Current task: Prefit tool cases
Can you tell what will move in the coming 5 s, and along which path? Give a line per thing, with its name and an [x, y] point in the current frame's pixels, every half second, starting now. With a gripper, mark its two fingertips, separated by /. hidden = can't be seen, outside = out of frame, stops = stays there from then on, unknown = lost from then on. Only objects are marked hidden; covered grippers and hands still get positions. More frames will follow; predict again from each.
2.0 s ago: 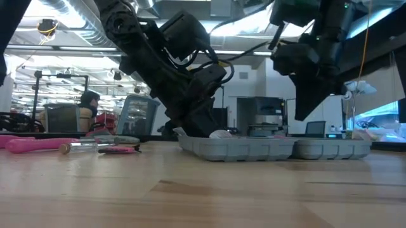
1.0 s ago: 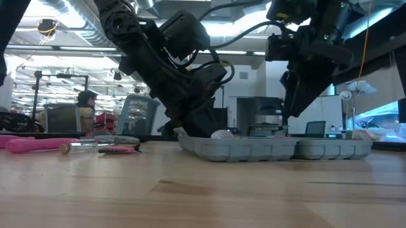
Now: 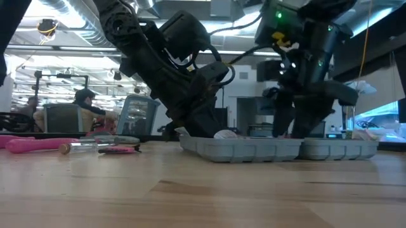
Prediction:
gray plastic tool case: [278, 149] [278, 149] [278, 148] [288, 149] [306, 150] [310, 150] stops
pink screwdriver bit holder: [284, 139] [286, 139] [288, 138] [292, 118] [297, 88] [273, 52] [220, 52] [188, 96] [168, 140] [167, 152] [167, 152]
pink tape measure: [242, 141] [242, 141] hidden hidden [255, 141] stops
robot's left gripper: [218, 159]/[218, 159] [218, 159]/[218, 159] [228, 151]/[228, 151] [247, 148]/[247, 148] [277, 116]/[277, 116] [233, 88]/[233, 88] [158, 44]/[158, 44] [134, 50]/[134, 50] [126, 51]/[126, 51] stops
robot's right gripper: [292, 146]/[277, 141] [296, 150]/[284, 146] [295, 149]/[290, 147] [288, 126]/[283, 125] [299, 94]/[295, 94] [267, 49]/[265, 50] [212, 42]/[210, 43] [168, 101]/[166, 100] [166, 137]/[164, 135] [173, 137]/[161, 128] [188, 128]/[187, 128]

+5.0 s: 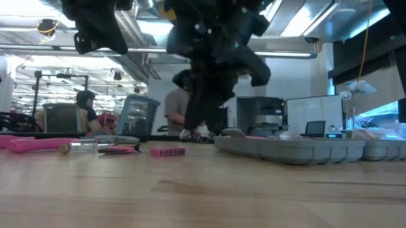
gray plastic tool case: [310, 150] [311, 150] [311, 150] [311, 150] [311, 150] [311, 150] [311, 150] [312, 150] [313, 151] [318, 151] [324, 152]
pink screwdriver bit holder: [167, 152] [167, 152] [165, 152] [159, 151] stops
robot's left gripper: [126, 53]/[126, 53] [123, 55]/[123, 55] [125, 56]/[125, 56] [125, 56]/[125, 56] [125, 55]/[125, 55] [159, 69]/[159, 69] [204, 144]/[204, 144] [226, 138]/[226, 138] [221, 141]/[221, 141] [233, 158]/[233, 158] [237, 157]/[237, 157]
robot's right gripper: [188, 128]/[187, 128] [198, 151]/[198, 151] [182, 159]/[182, 159] [173, 150]/[173, 150] [208, 105]/[208, 105] [263, 54]/[263, 54] [291, 104]/[291, 105] [283, 123]/[292, 130] [282, 130]/[293, 136] [282, 144]/[294, 148] [291, 138]/[303, 143]

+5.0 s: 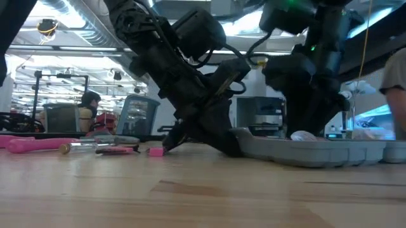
gray plastic tool case: [324, 152] [323, 152] [322, 152] [319, 151] [317, 151] [315, 151] [309, 150] [303, 149] [298, 149] stops
pink tape measure: [263, 142] [262, 142] [261, 141] [261, 141] [260, 141] [259, 141] [256, 141] [251, 141] [248, 141] stops
robot's left gripper: [237, 157]/[237, 157] [236, 158]/[236, 158] [235, 159]/[235, 159] [244, 138]/[244, 138] [215, 130]/[215, 130] [216, 149]/[216, 149] [214, 142]/[214, 142] [218, 117]/[218, 117] [211, 121]/[211, 121] [199, 127]/[199, 127] [174, 147]/[174, 147]
robot's right gripper: [291, 138]/[303, 143] [286, 118]/[301, 126] [285, 153]/[301, 156] [287, 147]/[302, 150] [283, 138]/[301, 143] [285, 153]/[299, 155] [278, 152]/[279, 152] [265, 107]/[265, 107] [262, 105]/[262, 105] [252, 104]/[252, 104] [283, 126]/[283, 126]

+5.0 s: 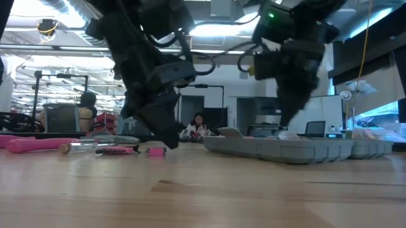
gray plastic tool case: [298, 149] [298, 149] [298, 149] [299, 149] [298, 150] [284, 148] [281, 148] [278, 148] stops
pink tape measure: [248, 141] [248, 141] [248, 141] [249, 141] [249, 138] [234, 125] [232, 128] [229, 131] [229, 131] [230, 134] [230, 134]
robot's left gripper: [174, 147]/[174, 147] [181, 146]/[181, 146] [198, 152]/[198, 152] [210, 156]/[210, 156] [220, 162]/[220, 162] [220, 166]/[220, 166] [210, 151]/[210, 151] [196, 133]/[196, 133] [178, 142]/[178, 142] [166, 117]/[166, 117] [166, 101]/[166, 101]
robot's right gripper: [283, 126]/[283, 126] [254, 122]/[254, 122] [249, 135]/[249, 135] [241, 141]/[241, 141] [243, 145]/[243, 145] [231, 104]/[231, 104] [239, 83]/[240, 84] [243, 86]/[240, 99] [222, 127]/[222, 125] [225, 135]/[231, 131] [232, 111]/[239, 118]

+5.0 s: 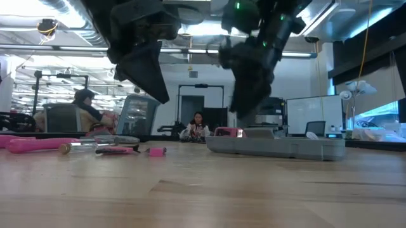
gray plastic tool case: [276, 148] [276, 148] [279, 148] [292, 148] [304, 150] [304, 150] [304, 150] [304, 150] [304, 150] [299, 150] [292, 149]
pink tape measure: [230, 134] [230, 134] [231, 131] [239, 133] [268, 120] [278, 125] [278, 125] [278, 125] [277, 125] [274, 127] [266, 126]
robot's left gripper: [166, 101]/[166, 101] [211, 145]/[211, 145] [215, 154]/[215, 154] [215, 159]/[215, 159] [218, 164]/[218, 164] [217, 161]/[217, 161] [218, 162]/[218, 162] [215, 167]/[215, 167] [215, 168]/[215, 168] [217, 166]/[217, 166] [222, 154]/[222, 154]
robot's right gripper: [232, 111]/[239, 118] [246, 122]/[246, 122] [237, 140]/[237, 140] [238, 146]/[238, 146] [234, 119]/[234, 119] [249, 82]/[249, 82] [279, 55]/[277, 57] [293, 83]/[281, 96] [283, 124]/[286, 127] [267, 126]/[275, 128] [268, 120]/[270, 121]

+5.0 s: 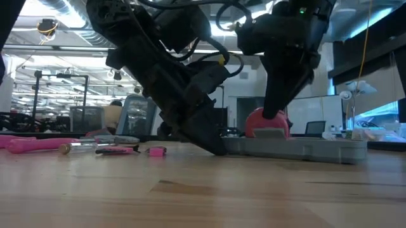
pink tape measure: [267, 125] [247, 129] [228, 133] [10, 154] hidden hidden hidden hidden [21, 156] [154, 154] [204, 149]
robot's left gripper: [222, 155]/[222, 155] [230, 112]/[230, 112] [186, 52]/[186, 52] [152, 18]/[152, 18] outside outside outside outside [4, 146]/[4, 146] [164, 152]/[164, 152] [203, 148]/[203, 148]
robot's right gripper: [268, 122]/[270, 122] [270, 108]/[271, 109] [261, 55]/[261, 55] [221, 50]/[221, 51] [244, 64]/[244, 64] [236, 66]/[236, 66] [239, 65]/[239, 65] [246, 69]/[246, 69] [269, 52]/[269, 52] [296, 48]/[296, 48] [294, 44]/[294, 44]

